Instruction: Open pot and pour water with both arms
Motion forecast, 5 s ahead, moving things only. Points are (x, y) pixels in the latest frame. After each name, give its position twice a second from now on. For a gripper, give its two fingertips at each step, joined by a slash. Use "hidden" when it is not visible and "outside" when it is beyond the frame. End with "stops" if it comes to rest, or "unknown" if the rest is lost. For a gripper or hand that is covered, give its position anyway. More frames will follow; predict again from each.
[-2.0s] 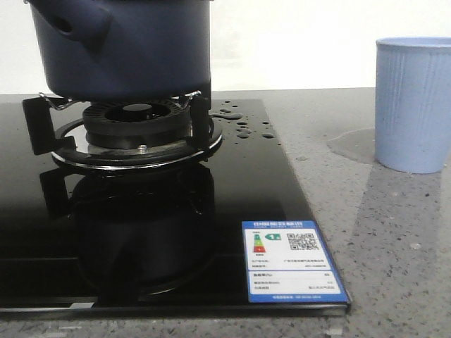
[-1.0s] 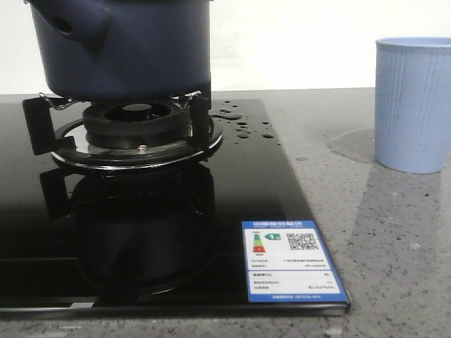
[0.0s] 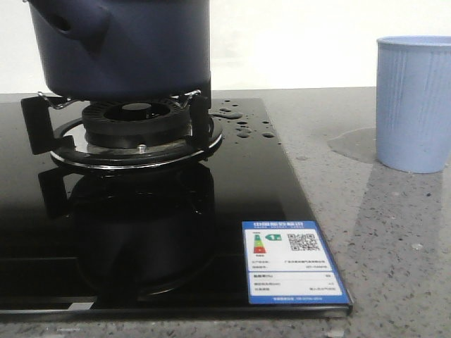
right black gripper: outside outside outside outside outside outside outside outside outside (380, 73)/(411, 65) (372, 92)/(403, 82)

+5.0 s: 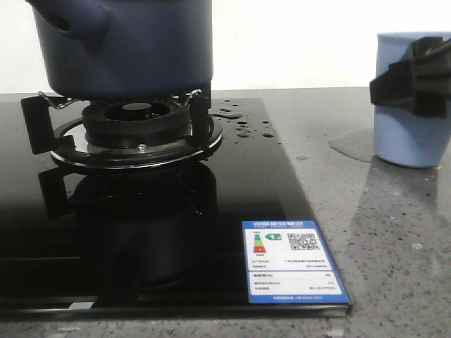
light blue ribbed cup: (414, 99) hidden hidden hidden hidden hidden hidden (407, 49) (400, 96) stops
right black gripper: (372, 92)/(403, 82) outside outside outside outside outside outside (366, 49)/(396, 44) (353, 58)/(386, 55) outside outside

